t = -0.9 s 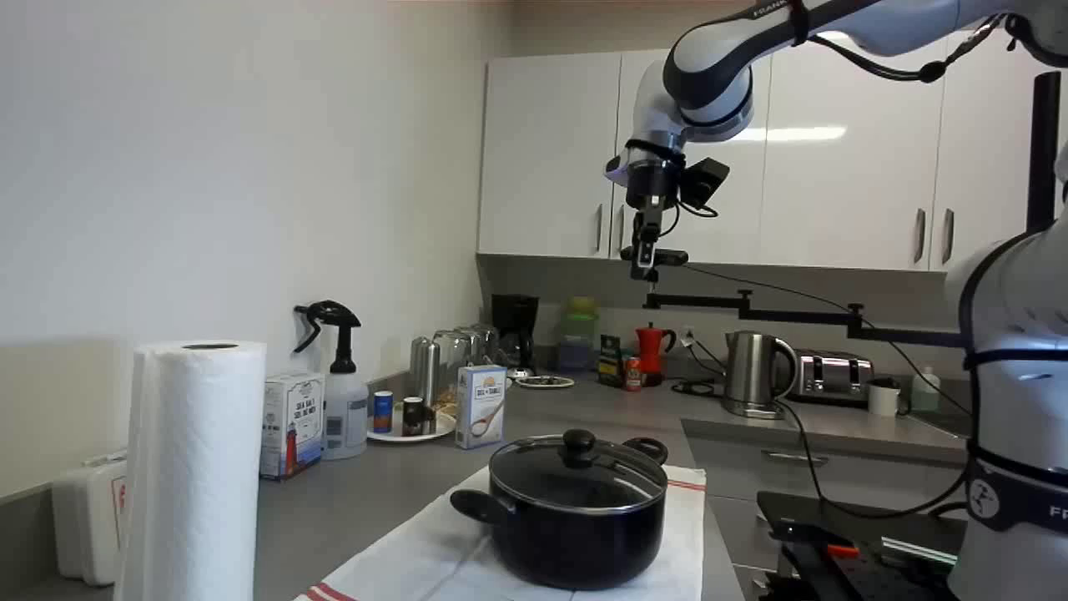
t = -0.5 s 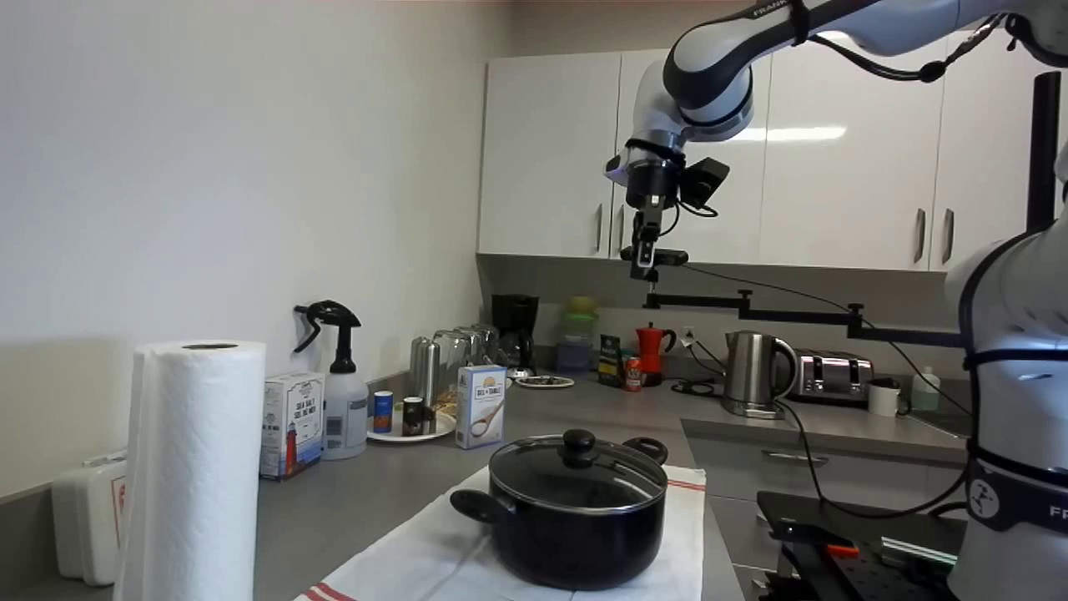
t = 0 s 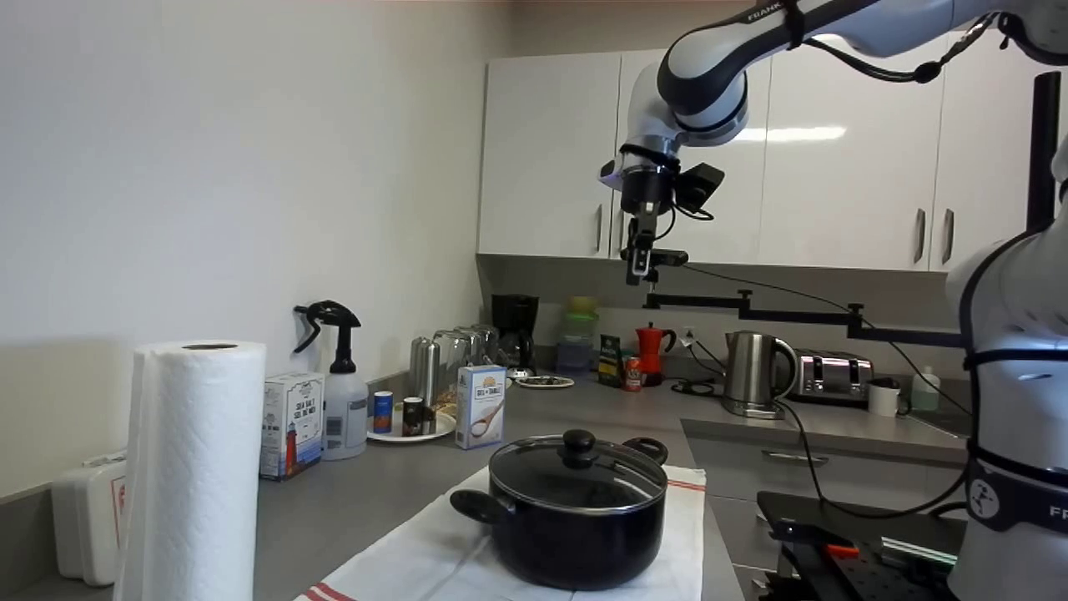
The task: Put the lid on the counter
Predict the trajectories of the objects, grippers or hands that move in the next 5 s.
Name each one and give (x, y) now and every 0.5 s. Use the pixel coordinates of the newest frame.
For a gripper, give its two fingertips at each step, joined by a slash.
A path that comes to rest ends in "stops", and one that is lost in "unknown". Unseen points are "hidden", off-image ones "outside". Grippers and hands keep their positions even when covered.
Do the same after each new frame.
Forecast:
glass pot lid with black knob: (577, 472) (577, 472) (577, 472) (577, 472) (577, 472) (577, 471) (577, 462) (576, 452) (573, 458) (564, 502) (555, 547)
gripper: (632, 285)/(639, 277) (610, 327)/(613, 329) (602, 383)/(607, 394) (594, 416)/(598, 432) (583, 425)/(585, 443) (581, 432)/(582, 446) (579, 435)/(580, 446) (578, 423)/(579, 433) (572, 410)/(576, 422) (555, 429)/(567, 444) (540, 469)/(564, 491)

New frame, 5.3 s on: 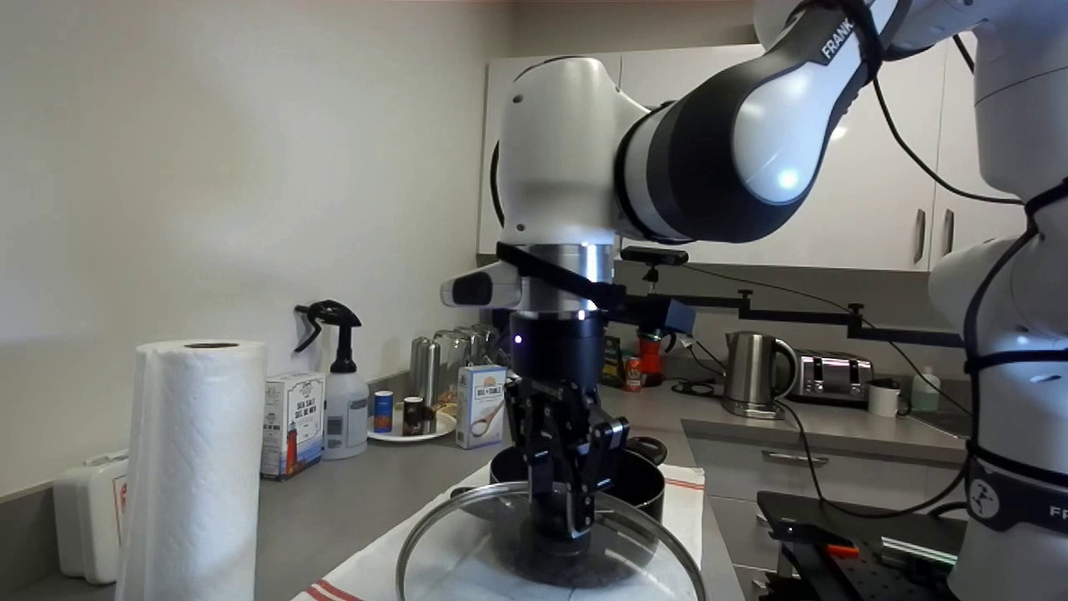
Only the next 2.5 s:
glass pot lid with black knob: (551, 571) (559, 599) (547, 599) (530, 599) (525, 599) (521, 599)
gripper: (540, 502)/(573, 528) (551, 566)/(595, 595) outside outside outside outside

